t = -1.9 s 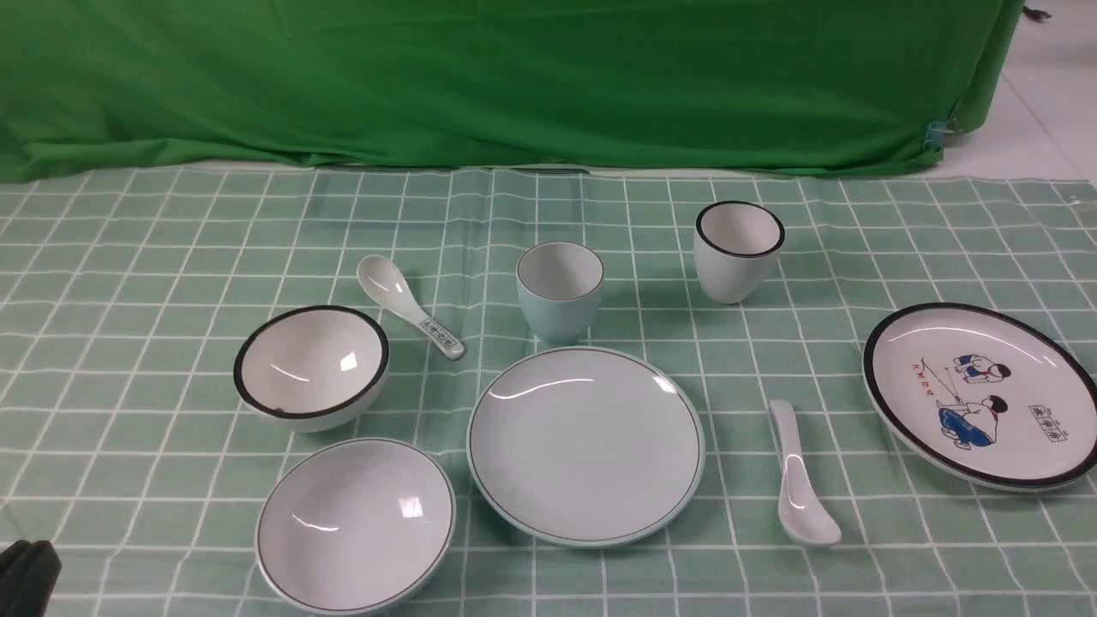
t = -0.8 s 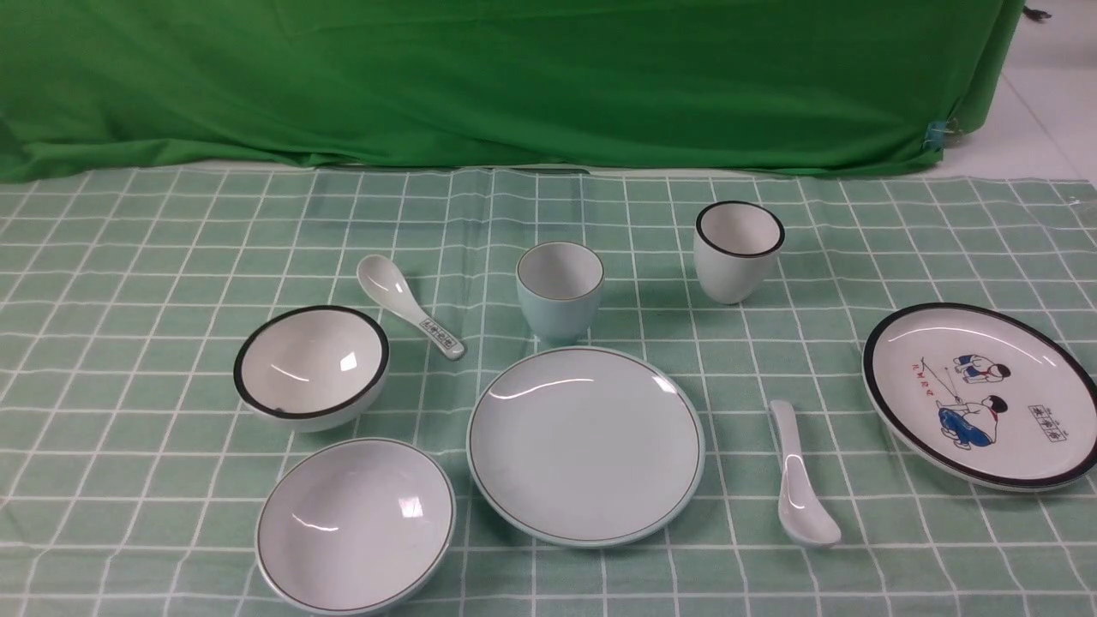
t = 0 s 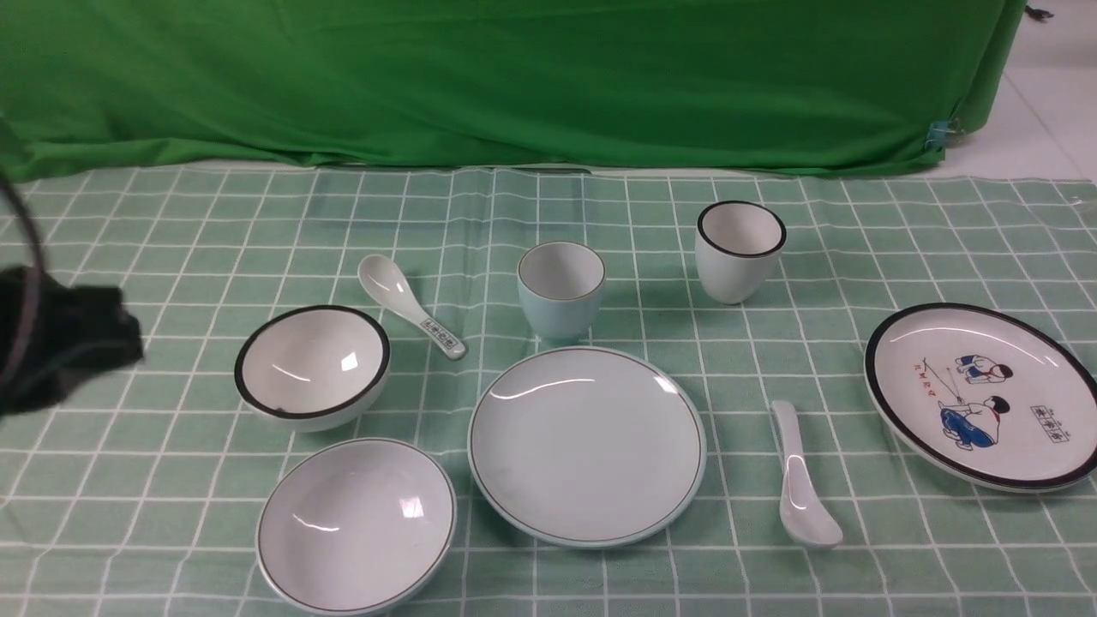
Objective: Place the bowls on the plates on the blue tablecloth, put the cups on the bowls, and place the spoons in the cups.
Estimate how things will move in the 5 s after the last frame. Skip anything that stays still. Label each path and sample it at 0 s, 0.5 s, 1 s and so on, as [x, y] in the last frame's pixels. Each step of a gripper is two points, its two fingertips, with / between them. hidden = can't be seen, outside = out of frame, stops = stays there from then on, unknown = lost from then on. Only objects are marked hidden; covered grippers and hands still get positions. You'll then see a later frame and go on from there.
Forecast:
pale blue bowl: [357, 526] [357, 526] [357, 526] [365, 526] [446, 485] [527, 444] [575, 421] stops
pale blue cup: [560, 291] [560, 291] [560, 291] [560, 291] [560, 291] [560, 291] [560, 291] [560, 291] [561, 298] [564, 332] [567, 367]
robot's left gripper: [110, 333]/[114, 333] [265, 501]/[267, 502] [224, 497]/[310, 502] [277, 526]/[287, 526] [400, 415]/[403, 414] [505, 402]/[509, 402] [491, 406]/[531, 405] [492, 231]/[555, 227] [507, 282]/[545, 279] [521, 215]/[526, 216] [535, 359]/[539, 361]
robot's right gripper: outside outside [1056, 499]/[1059, 497] [1054, 497]/[1058, 494] [1053, 497]/[1059, 494] [1051, 496]/[1059, 491] [1044, 481]/[1054, 475] [1042, 476]/[1053, 470] [1048, 472]/[1059, 466] stops

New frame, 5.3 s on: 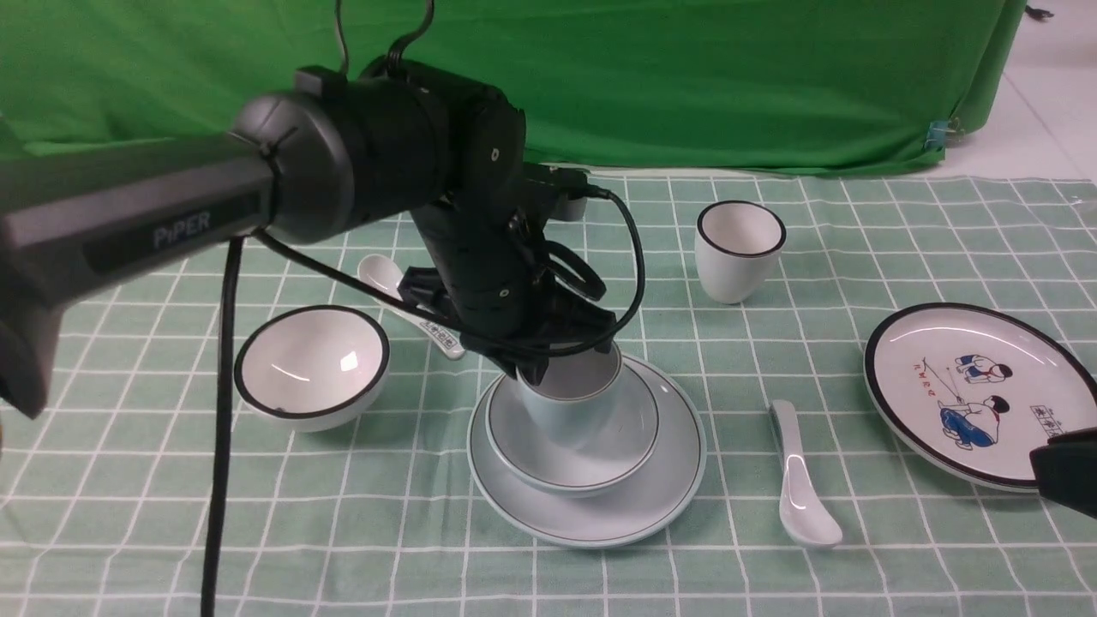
plain white ceramic spoon: [800, 483] [800, 483] [800, 483] [800, 483] [810, 482] [750, 338] [628, 239] [571, 283] [564, 339] [562, 355] [562, 355]
robot's left gripper: [530, 370]/[535, 371] [519, 384]/[544, 392] [464, 282]/[481, 288] [301, 399]/[302, 399] [250, 457]/[250, 457] [257, 433]/[258, 434] [258, 413]/[260, 413] [244, 404]/[246, 404] [244, 403]/[246, 404] [241, 402]/[243, 402] [240, 392]/[241, 393]
robot's right gripper: [1046, 468]/[1064, 458] [1035, 463]/[1054, 453] [897, 430]/[912, 425] [764, 414]/[818, 403] [765, 422]/[784, 418] [747, 293]/[767, 287] [563, 141]/[588, 131] [543, 224]/[565, 215] [536, 275]/[562, 263] [687, 255]/[701, 246] outside

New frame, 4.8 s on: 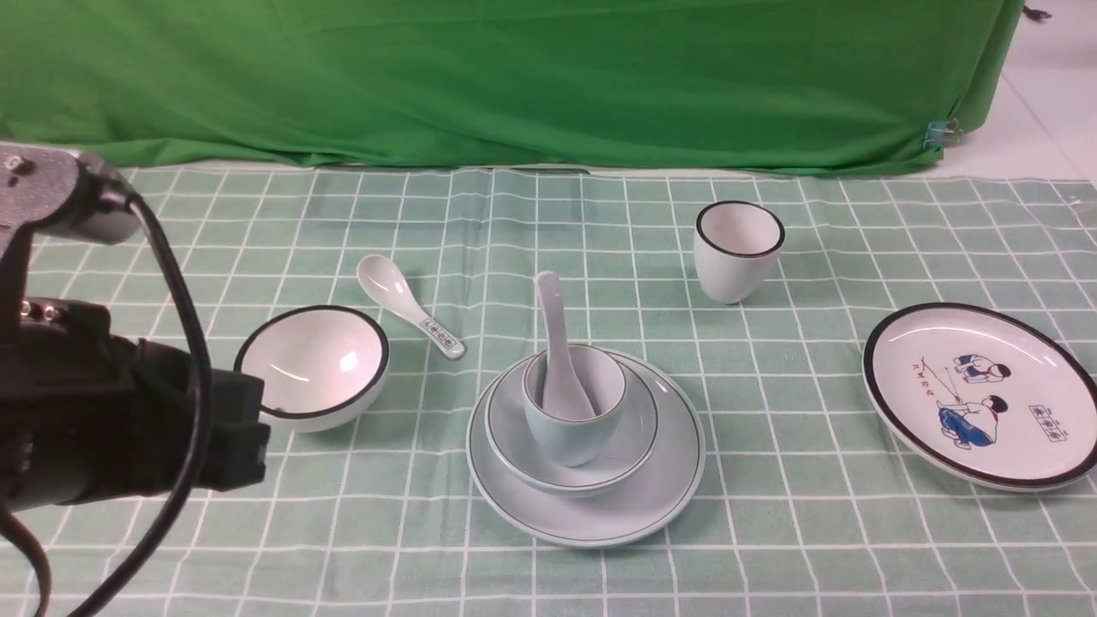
robot's left gripper: [238, 397]/[239, 397] [225, 402]/[227, 403] [45, 511]/[47, 511] [18, 505]/[20, 506] outside [33, 554]/[35, 554] stops

